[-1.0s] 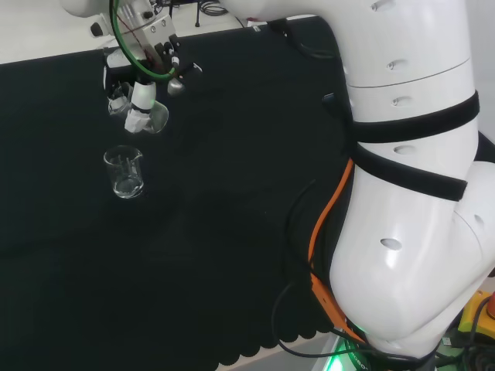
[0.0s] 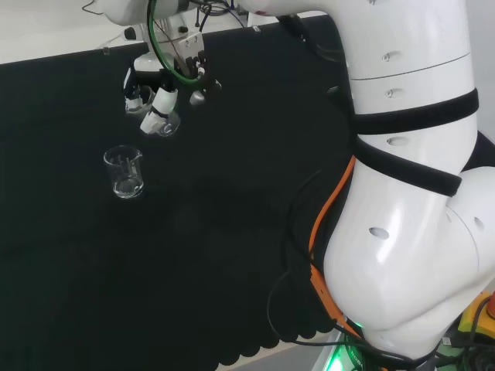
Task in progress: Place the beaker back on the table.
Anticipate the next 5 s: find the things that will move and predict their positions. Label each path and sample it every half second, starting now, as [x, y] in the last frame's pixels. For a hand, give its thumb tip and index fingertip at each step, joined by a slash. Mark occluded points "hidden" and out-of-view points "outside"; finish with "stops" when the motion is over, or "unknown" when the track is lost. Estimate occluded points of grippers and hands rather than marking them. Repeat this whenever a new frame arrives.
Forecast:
clear glass beaker: [153, 112] [153, 117] [153, 126] [151, 128] [151, 131] [153, 135] [155, 137] stops
five-fingered robot hand: [147, 129]/[133, 107] [146, 133]/[133, 111] [147, 141]/[134, 117] [145, 141]/[133, 118] [145, 145]/[133, 121] [147, 148]/[136, 123] [149, 150]/[139, 125] [150, 151]/[142, 127] [150, 148]/[140, 122] [149, 143]/[135, 115] [155, 136]/[141, 105]

